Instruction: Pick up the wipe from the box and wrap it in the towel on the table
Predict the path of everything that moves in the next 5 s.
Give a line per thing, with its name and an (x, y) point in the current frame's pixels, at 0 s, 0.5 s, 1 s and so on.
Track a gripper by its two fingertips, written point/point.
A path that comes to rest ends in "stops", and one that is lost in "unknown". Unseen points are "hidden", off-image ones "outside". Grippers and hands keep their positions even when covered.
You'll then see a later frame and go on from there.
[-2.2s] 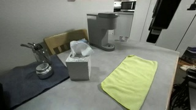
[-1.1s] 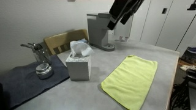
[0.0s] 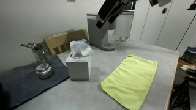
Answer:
white tissue wipe: (81, 50) (81, 50) (81, 50) (81, 50) (81, 50) (81, 50) (81, 50) (81, 49) (79, 47) (77, 43) (76, 38)
gripper: (109, 22)/(99, 27) (89, 25)/(76, 28) (88, 28)/(75, 32) (90, 36)/(79, 42) (86, 34)/(76, 39) (82, 41)/(72, 46) (80, 44)/(73, 47) (76, 44)/(75, 45) (73, 40)/(73, 40) (69, 30)/(69, 30) (69, 20)/(69, 20)

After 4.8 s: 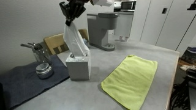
white tissue wipe: (75, 41) (77, 33) (81, 25) (87, 23) (97, 24) (107, 32) (116, 54) (121, 65) (125, 68) (127, 68) (127, 69)
gripper: (68, 25)/(68, 25) (70, 11)/(70, 11) (74, 3)/(74, 3) outside outside (103, 10)/(103, 10) (113, 37)/(113, 37) (118, 49)/(118, 49) (129, 52)/(129, 52) (136, 52)/(136, 53) (139, 52)/(135, 55)

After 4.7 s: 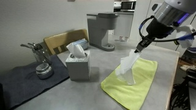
white tissue wipe: (128, 68) (127, 69) (127, 70) (126, 72) (123, 78) stops
gripper: (137, 52)/(136, 53) (140, 52)/(134, 56) (141, 53)/(135, 57) (143, 54)/(142, 55) (145, 53)/(143, 54) (144, 53)/(137, 57) (141, 53)/(133, 60) (143, 54)/(136, 60) (146, 55)/(140, 61) (147, 57)/(141, 64) (151, 57)/(144, 63)

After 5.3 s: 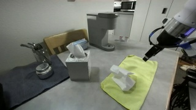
gripper: (152, 55)/(145, 60) (152, 56)/(147, 60) (151, 57)/(146, 61) (150, 58)/(145, 62) (148, 56)/(143, 60) (146, 64)/(143, 68) (147, 64)/(144, 67) (146, 59)/(143, 63) (147, 60)/(145, 64) (149, 60)/(148, 65) (148, 58)/(147, 62)

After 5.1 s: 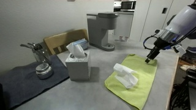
white tissue wipe: (126, 76) (126, 76) (126, 76) (125, 76) (125, 77) (124, 77) (124, 78) (124, 78) (124, 78) (123, 79) (122, 80)
yellow-green towel: (133, 80) (133, 80) (133, 80) (132, 80) (132, 80) (131, 79) (131, 79) (130, 79) (129, 79) (129, 80) (129, 82)
gripper: (148, 58)/(146, 62) (148, 57)/(146, 61) (148, 58)/(147, 62) (146, 59)/(145, 60) (142, 61)/(142, 61) (139, 56)/(139, 56) (137, 52)/(137, 52) (135, 53)/(135, 53) (134, 55)/(134, 55) (133, 57)/(132, 57) (130, 59)/(130, 59)

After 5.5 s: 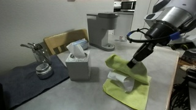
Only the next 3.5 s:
white tissue wipe: (122, 81) (122, 84) (122, 86) hidden hidden hidden hidden hidden
yellow-green towel: (128, 83) (129, 86) (129, 89) (130, 91) stops
gripper: (129, 66)/(129, 66) (130, 74)/(130, 74) (139, 94)/(139, 95) (138, 108)/outside (131, 99)/(130, 107) (129, 77)/(125, 83) (133, 64)/(128, 67) (142, 64)/(137, 67)

